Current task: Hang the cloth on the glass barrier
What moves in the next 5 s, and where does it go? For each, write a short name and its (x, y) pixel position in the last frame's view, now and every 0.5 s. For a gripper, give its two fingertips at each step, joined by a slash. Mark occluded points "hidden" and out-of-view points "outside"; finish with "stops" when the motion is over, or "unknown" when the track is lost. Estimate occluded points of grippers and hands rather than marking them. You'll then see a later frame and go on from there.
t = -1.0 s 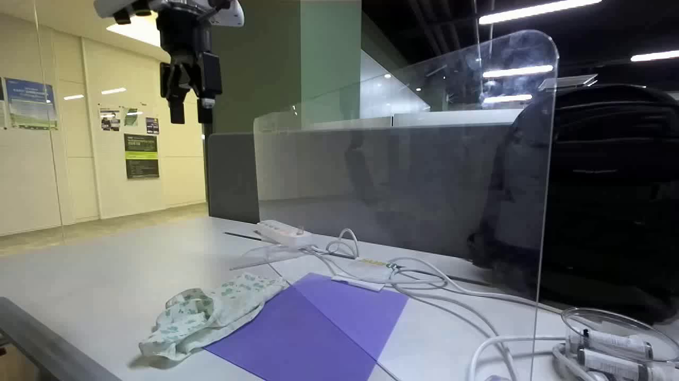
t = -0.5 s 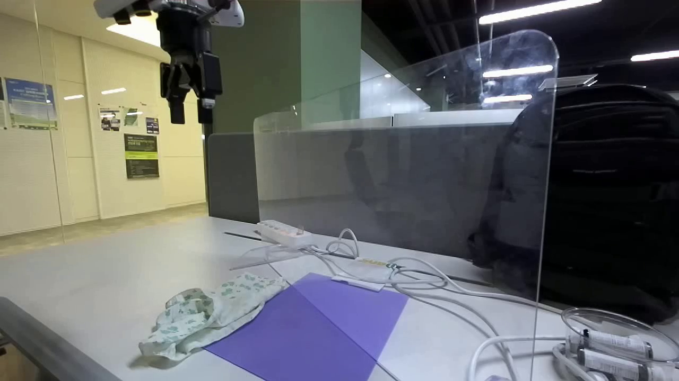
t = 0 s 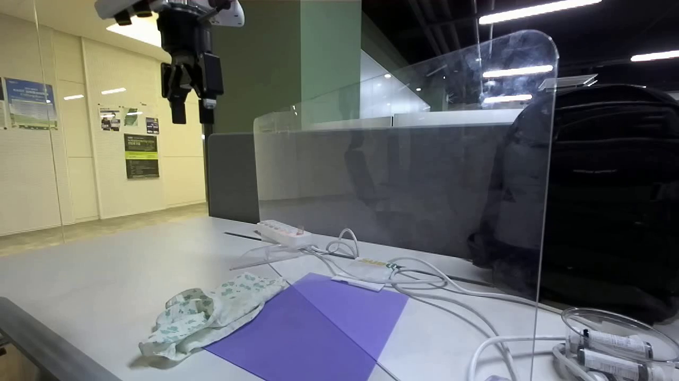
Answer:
white cloth with green pattern: (209, 314) (209, 314) (209, 314) (209, 314) (209, 314) (209, 315) (209, 316) (209, 316) (212, 311) (209, 288) (204, 264)
gripper: (208, 124)/(181, 124) (211, 161)/(186, 158) (220, 224)/(195, 216) (221, 246)/(194, 237) (221, 265)/(192, 260) (225, 293)/(195, 289) (218, 308)/(199, 305) (210, 311)/(206, 310) (203, 290)/(203, 289) (198, 220)/(197, 220) (193, 166)/(192, 166)

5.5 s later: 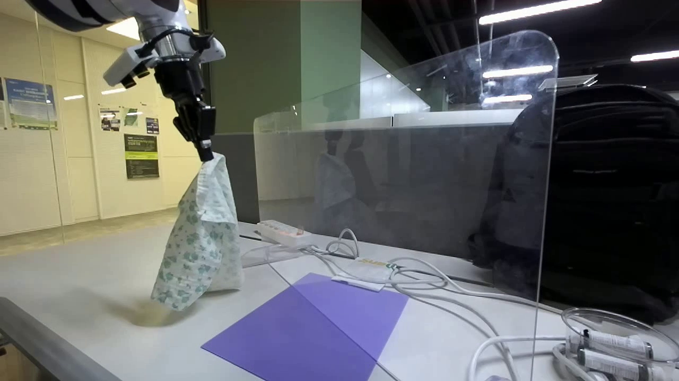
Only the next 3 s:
white cloth with green pattern: (201, 240) (244, 188) (256, 145) (272, 121) (282, 124) (287, 135) (289, 144)
gripper: (209, 159)/(209, 159) (250, 108)/(250, 108) (275, 59)/(274, 59) (304, 41)/(303, 41) (308, 54)/(308, 54) (336, 80)/(336, 81) (350, 90)/(347, 92)

